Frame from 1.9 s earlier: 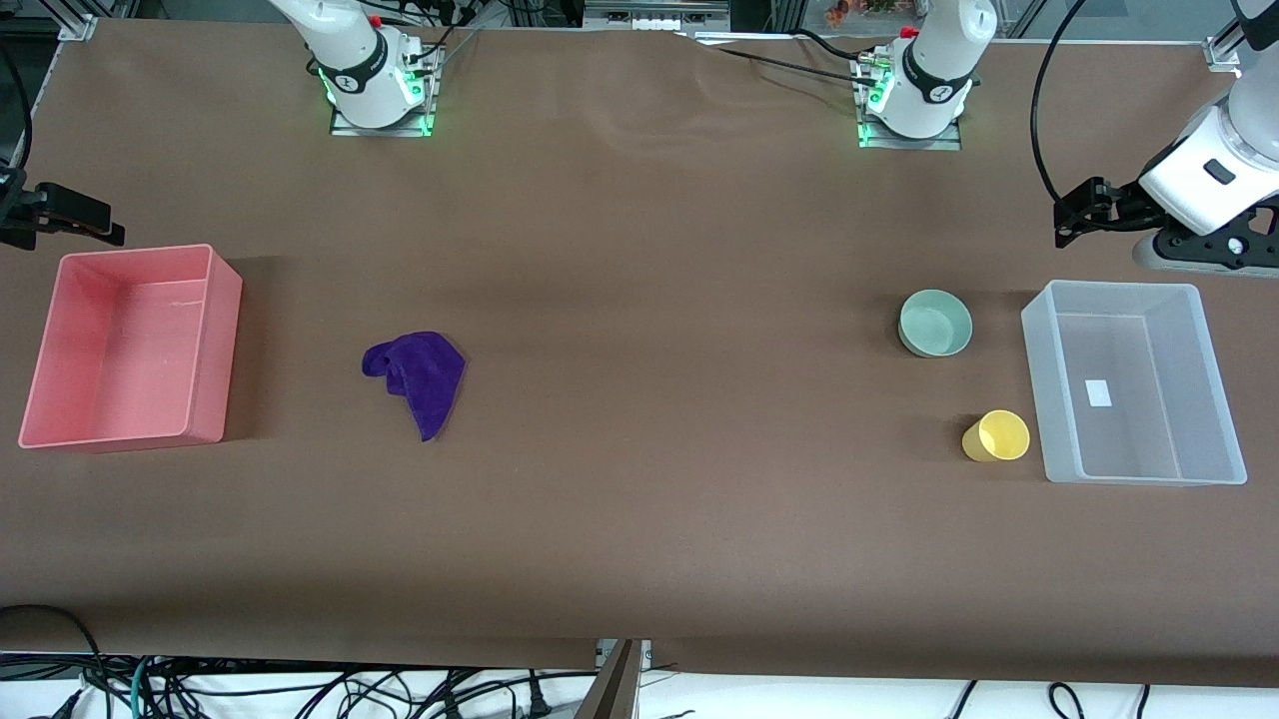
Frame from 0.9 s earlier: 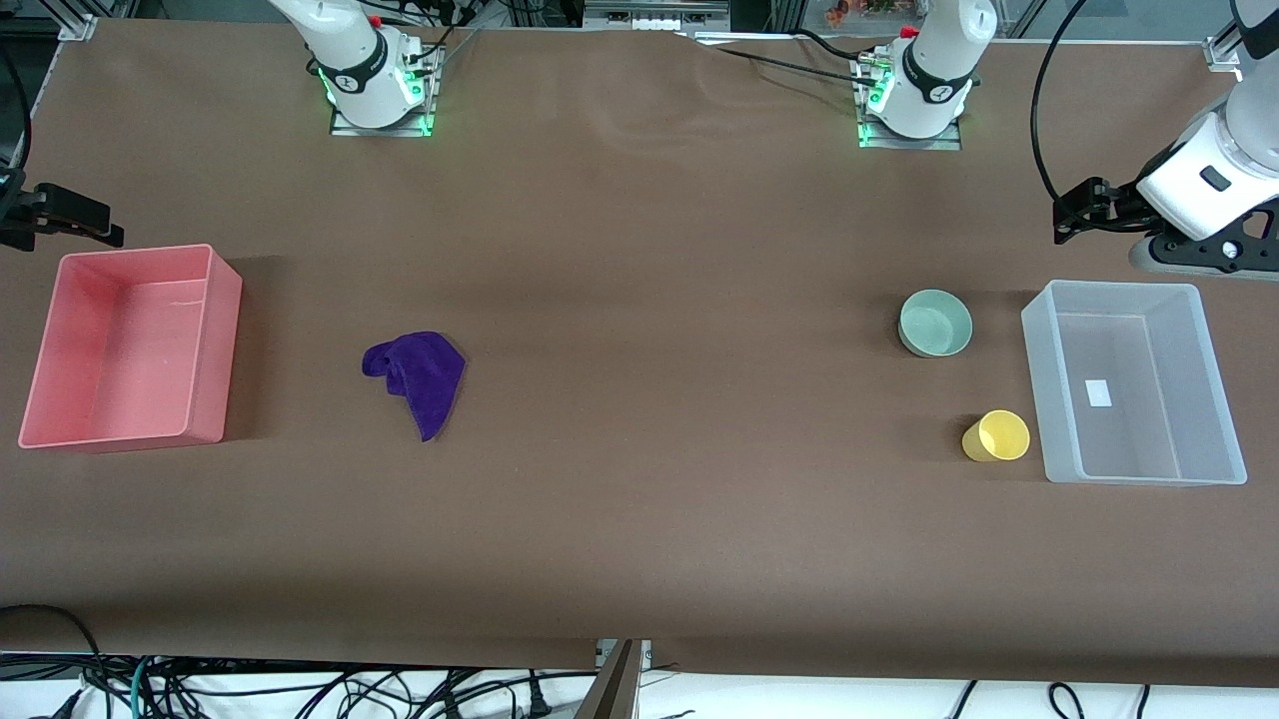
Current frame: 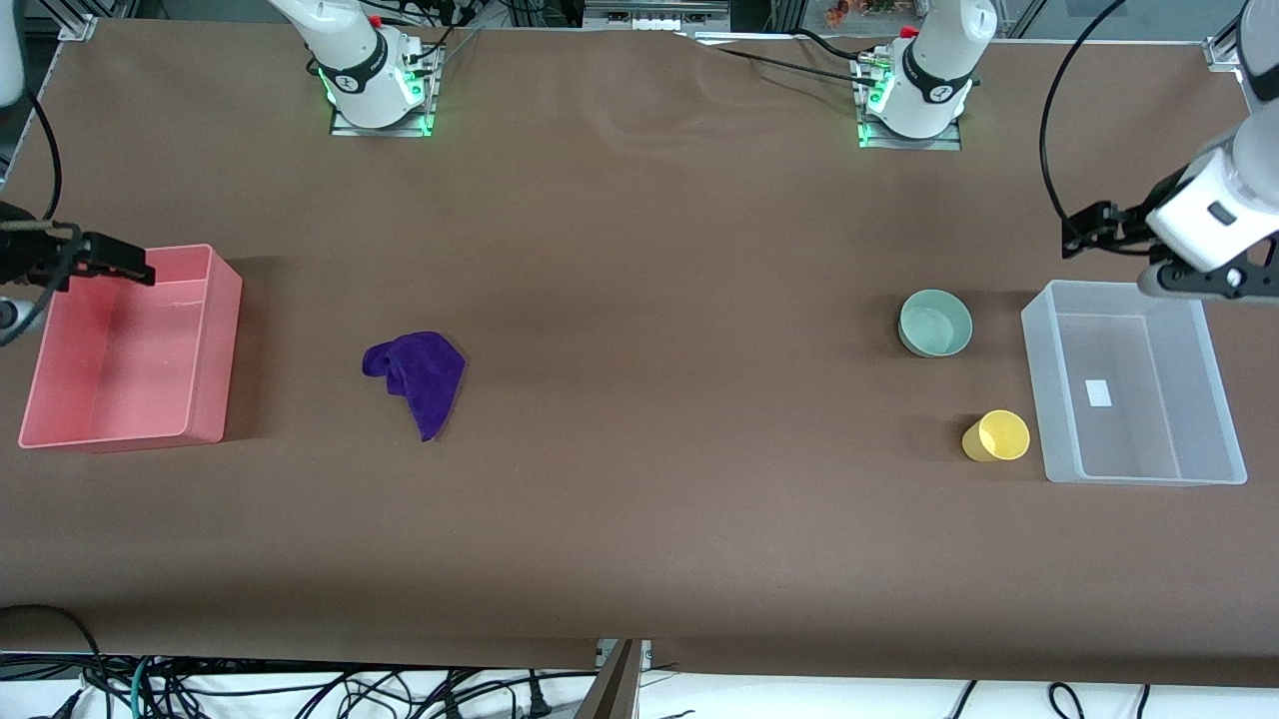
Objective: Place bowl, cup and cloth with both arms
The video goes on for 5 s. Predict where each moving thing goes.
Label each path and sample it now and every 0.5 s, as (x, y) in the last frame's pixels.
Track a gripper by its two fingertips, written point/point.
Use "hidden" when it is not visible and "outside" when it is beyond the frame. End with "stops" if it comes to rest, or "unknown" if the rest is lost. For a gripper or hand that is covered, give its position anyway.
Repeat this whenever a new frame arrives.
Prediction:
purple cloth: (418, 379) (418, 379) (418, 379) (418, 379) (353, 367) (271, 350) (188, 334) (174, 329) stops
green bowl: (935, 324) (935, 324) (935, 324) (935, 324) (987, 325) (1054, 327) (1121, 329) (1125, 343) (1117, 360) (1110, 376) (1109, 377)
robot's left gripper: (1068, 251)/(1147, 255) (1007, 315)/(1070, 330) (952, 312)/(1004, 333) (941, 325)/(977, 340) (957, 338)/(960, 340) (1007, 330)/(1009, 331) (1148, 343)/(1150, 344) (1143, 387)/(1145, 388) (1136, 391)/(1160, 403) (1123, 385)/(1178, 418) (1040, 410)/(1091, 455)
robot's right gripper: (70, 284)/(148, 278) (162, 362)/(232, 356) (324, 385)/(382, 386) (375, 395)/(426, 393) (401, 384)/(426, 382) (386, 381)/(389, 381) (181, 339)/(184, 338) (81, 298)/(84, 297) (131, 310)/(134, 310) (91, 324)/(130, 317) (61, 328)/(133, 318)

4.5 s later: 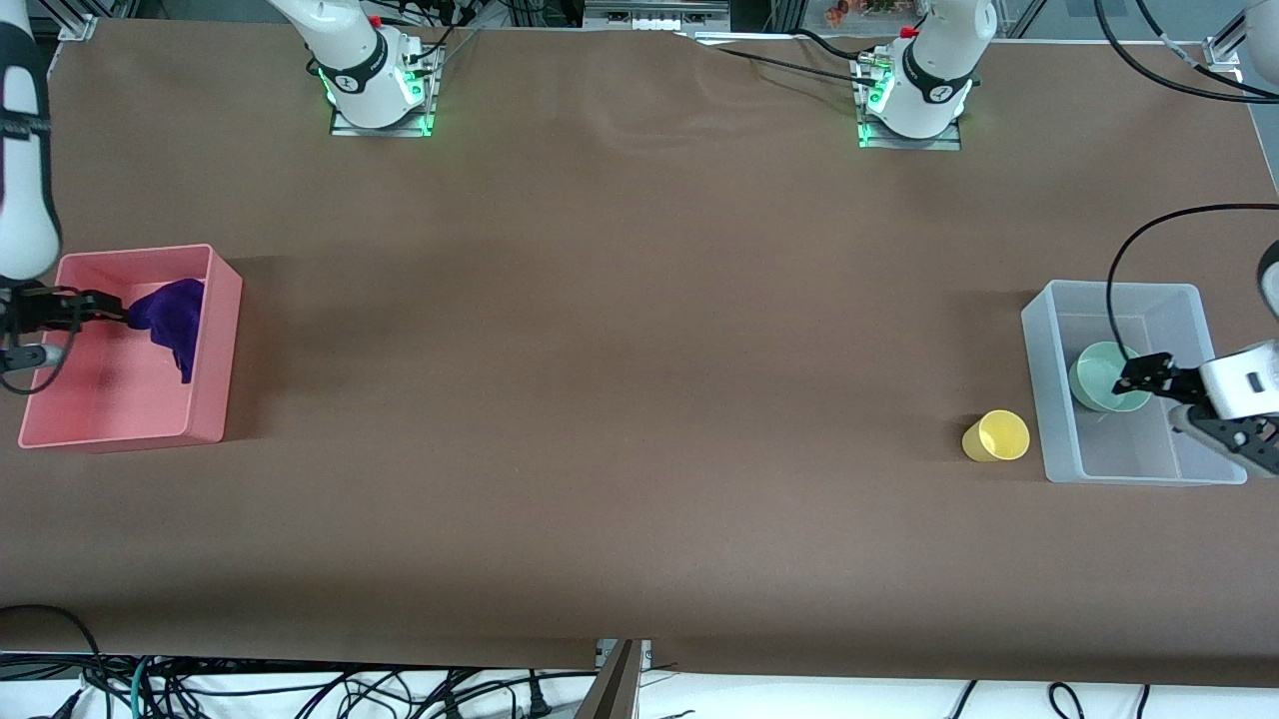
yellow cup: (995, 435) (995, 435) (995, 435) (999, 433) (1048, 404) (1098, 374) (1131, 355) (1125, 358) (1119, 361) stops
robot's left gripper: (1119, 387)/(1174, 421) (1038, 415)/(1088, 460) (1011, 438)/(1048, 473) (1011, 453)/(1015, 457) (1081, 442)/(1083, 444) (1182, 375)/(1184, 377) (1142, 370)/(1144, 371) (1145, 363)/(1172, 383) (1139, 313)/(1197, 349) (1132, 257)/(1211, 281) (1080, 254)/(1160, 259)
robot's right gripper: (83, 325)/(126, 317) (63, 328)/(135, 317) (95, 288)/(172, 278) (83, 275)/(162, 270) (44, 249)/(132, 246) (38, 233)/(126, 231) (45, 232)/(132, 231) stops

